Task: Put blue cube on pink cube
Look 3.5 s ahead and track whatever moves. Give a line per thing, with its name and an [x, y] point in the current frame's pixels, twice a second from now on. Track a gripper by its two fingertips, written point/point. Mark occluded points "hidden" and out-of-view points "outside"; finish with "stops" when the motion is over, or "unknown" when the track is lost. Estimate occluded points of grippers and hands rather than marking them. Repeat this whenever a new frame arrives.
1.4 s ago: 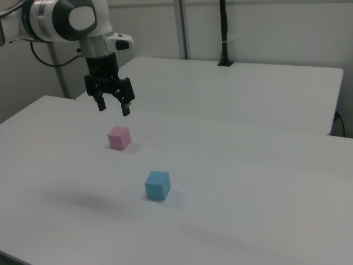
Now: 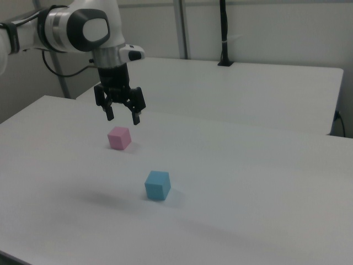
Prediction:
blue cube: [158, 185] [158, 185] [155, 181] [139, 155] [122, 128] [114, 119] [116, 125] [116, 125]
black robot gripper: [110, 119]/[136, 123] [128, 152]/[154, 154] [142, 176]/[167, 178] [127, 150]/[148, 153] [112, 124]/[128, 128] [105, 115]/[119, 120] [106, 120]/[120, 125] [105, 119]/[124, 124]

